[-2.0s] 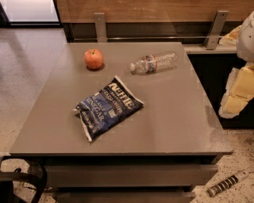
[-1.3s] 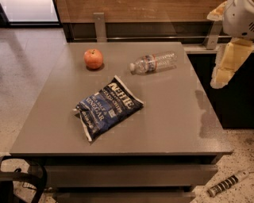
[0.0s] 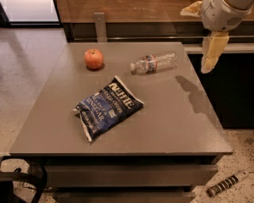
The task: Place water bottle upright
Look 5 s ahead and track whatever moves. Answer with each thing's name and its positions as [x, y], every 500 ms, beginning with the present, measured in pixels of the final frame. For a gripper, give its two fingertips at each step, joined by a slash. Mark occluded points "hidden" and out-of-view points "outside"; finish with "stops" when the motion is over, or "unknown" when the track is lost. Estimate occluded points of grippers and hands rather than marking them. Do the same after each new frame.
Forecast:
yellow two-finger gripper: [205, 71]/[181, 13] [192, 69]/[166, 20] [179, 67]/[151, 27] [173, 69]/[145, 32] [166, 72]/[140, 36] [162, 75]/[137, 41] [161, 79]/[137, 45] [159, 83]/[136, 49] [153, 80]/[138, 56] [147, 77]/[140, 63] [146, 77]/[140, 63]

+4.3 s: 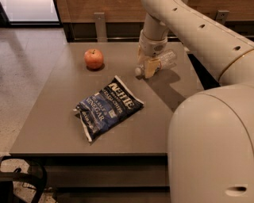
clear plastic water bottle: [157, 63] [157, 62] [157, 62] [158, 61] [162, 55] [170, 46] [179, 34] [188, 22] [189, 12] [189, 6] [187, 8]
yellow two-finger gripper: [148, 77]/[140, 63] [147, 77]/[140, 63] [146, 77]/[140, 63] [147, 75]/[140, 62] [151, 68]/[144, 55] [157, 57]/[150, 44] [166, 46]/[159, 32] [172, 32]/[165, 16] [172, 20]/[166, 5] [169, 12]/[163, 0] [167, 14]/[162, 1]

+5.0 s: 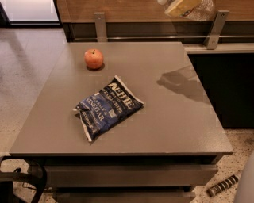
clear plastic water bottle: [187, 8] [183, 13] [181, 16] [176, 21] [167, 28] [157, 36] [150, 43] [146, 50] [148, 53] [152, 55] [155, 54]
yellow two-finger gripper: [167, 14]/[162, 1] [164, 20]/[161, 7] [163, 21]/[161, 8] [159, 22]/[159, 9] [151, 26]/[154, 12] [144, 31]/[148, 15] [138, 37]/[144, 22] [135, 42]/[142, 29] [140, 44]/[147, 32] [145, 45]/[152, 34] [149, 45]/[156, 35]

